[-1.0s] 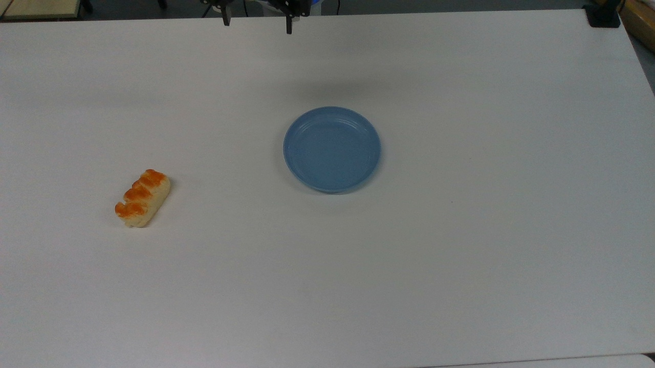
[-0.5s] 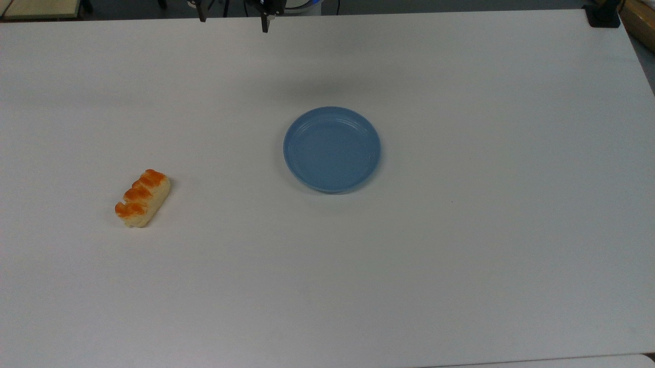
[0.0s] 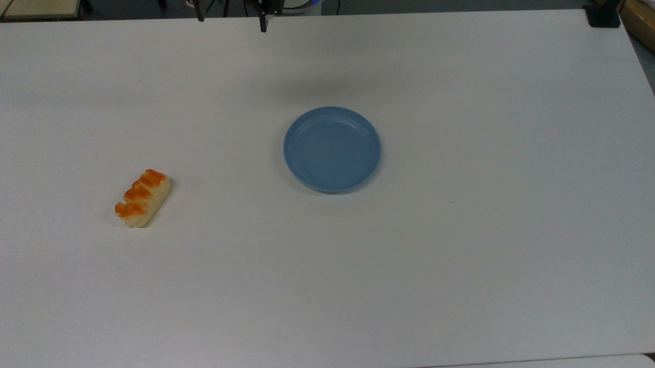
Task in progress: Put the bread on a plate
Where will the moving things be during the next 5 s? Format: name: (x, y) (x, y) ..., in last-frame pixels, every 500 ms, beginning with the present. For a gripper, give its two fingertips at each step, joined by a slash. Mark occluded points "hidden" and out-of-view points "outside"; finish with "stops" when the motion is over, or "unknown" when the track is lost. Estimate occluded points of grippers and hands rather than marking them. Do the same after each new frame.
toasted bread roll: (144, 198) (144, 198) (144, 198) (144, 198) (144, 198) (144, 198) (119, 183) (138, 148) (225, 121) (294, 117) (329, 126)
gripper: (204, 18)/(260, 28) (178, 32)/(235, 45) (116, 104)/(164, 124) (112, 164)/(149, 188) (122, 184)/(158, 206) (132, 193)/(156, 206) (110, 183)/(119, 188) (130, 149)/(139, 153) (220, 121)/(232, 124) (288, 116)/(303, 118) (328, 123)/(344, 123)

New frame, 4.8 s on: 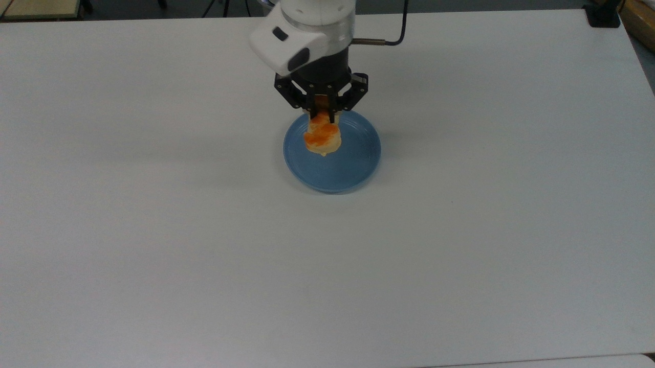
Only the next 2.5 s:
toasted bread roll: (323, 122) (343, 136) (338, 144) stops
gripper: (315, 121)/(331, 122) (339, 134)/(353, 134) (331, 145)/(346, 146) (318, 141)/(361, 147) (284, 91)/(336, 101) (221, 44)/(276, 52)

